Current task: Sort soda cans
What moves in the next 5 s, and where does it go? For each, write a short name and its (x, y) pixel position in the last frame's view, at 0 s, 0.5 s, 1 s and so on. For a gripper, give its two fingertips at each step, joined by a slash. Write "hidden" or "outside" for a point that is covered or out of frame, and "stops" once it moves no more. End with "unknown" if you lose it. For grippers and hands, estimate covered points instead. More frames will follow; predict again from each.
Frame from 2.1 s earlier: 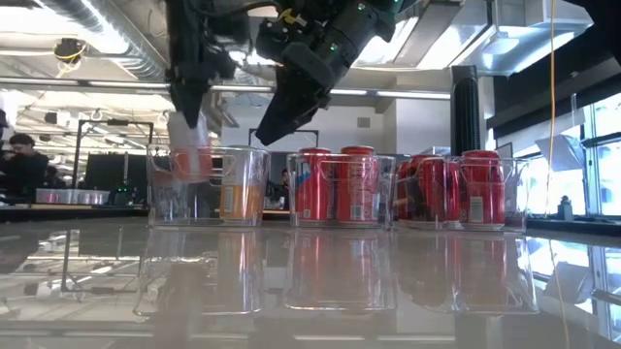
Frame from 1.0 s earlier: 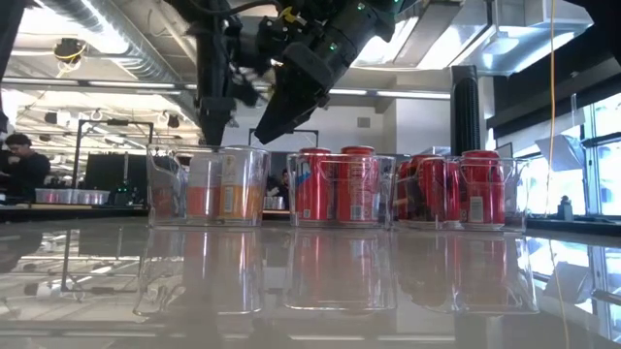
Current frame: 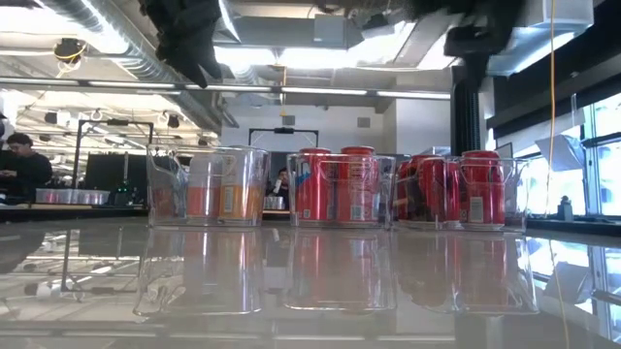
pink and white soda can: hidden hidden hidden hidden hidden hidden (477, 41) (375, 19) (321, 4) (307, 5) (298, 8)
robot's left gripper: (206, 87)/(220, 79) (210, 85)/(223, 76) (209, 85)/(222, 76) (208, 86)/(220, 77) (209, 85)/(220, 77) (209, 85)/(221, 77) (225, 68)/(235, 52) (251, 33)/outside outside outside (273, 7)/(273, 6)
robot's right gripper: (509, 48)/(484, 88) outside outside outside outside outside outside/(574, 42) outside/(382, 14) outside/(338, 1) outside outside/(310, 0)

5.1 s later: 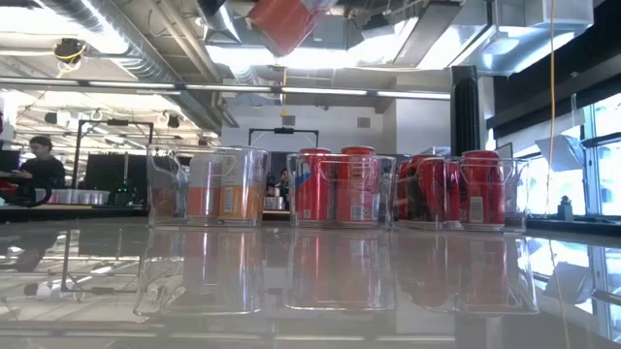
pink and white soda can: (296, 9) (357, 109) (328, 112) (306, 95) (255, 84) (217, 95) (194, 138) (188, 159) (188, 160) (199, 181) (202, 181)
robot's left gripper: (269, 8)/(269, 7) (242, 57)/(242, 57) (257, 144)/(257, 143) (280, 151)/(280, 151) (210, 88)/(210, 88) (197, 45)/(197, 45) (200, 57)/(200, 57) (203, 59)/(203, 59) (206, 65)/(206, 65) stops
robot's right gripper: outside (369, 81)/(359, 101) (322, 84)/(318, 105) (286, 59)/(288, 83) (248, 55)/(259, 73) (213, 68)/(231, 82) (181, 113)/(200, 119) (178, 143)/(198, 147) (176, 145)/(200, 149) (177, 146)/(201, 150) (208, 64)/(227, 79)

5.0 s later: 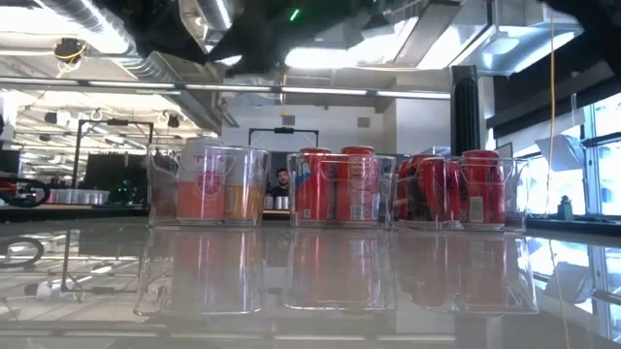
pink and white soda can: (202, 181) (202, 181) (202, 181) (204, 181) (216, 182) (228, 183) stops
clear plastic bin with pastel cans: (208, 187) (208, 187) (208, 187) (210, 187) (219, 188) (228, 188) stops
robot's left gripper: (206, 65)/(206, 64) (205, 65)/(205, 65) (151, 122)/(151, 122) (138, 168)/(138, 168) (172, 189)/(172, 189) (196, 196)/(196, 196) (205, 191)/(205, 191) stops
robot's right gripper: (208, 64)/(227, 79) (323, 48)/(324, 54) (376, 75)/(376, 76) (378, 85)/(378, 86) (392, 116)/(392, 117) (393, 117)/(393, 118) (395, 120)/(395, 121) (453, 131)/(454, 130) (485, 169)/(487, 169) (491, 196)/(493, 196) (473, 198)/(474, 198)

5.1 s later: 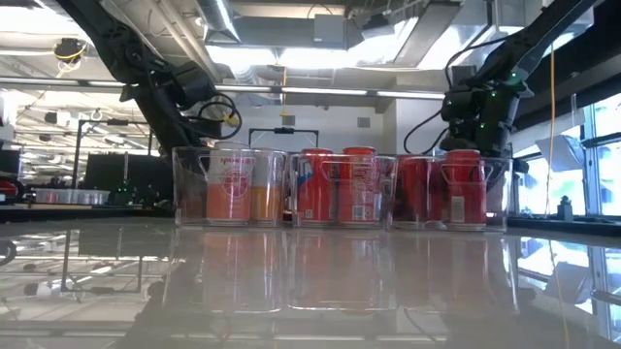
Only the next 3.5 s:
robot's left gripper: (205, 191)/(205, 191) (204, 185)/(204, 185) (222, 108)/(222, 108) (230, 72)/(230, 72) (212, 76)/(212, 76) (191, 91)/(191, 91) (189, 96)/(189, 96) (165, 90)/(165, 90)
robot's right gripper: (470, 199)/(472, 200) (467, 188)/(468, 188) (444, 128)/(445, 128) (429, 103)/(429, 105) (459, 77)/(459, 79) (474, 109)/(473, 110) stops

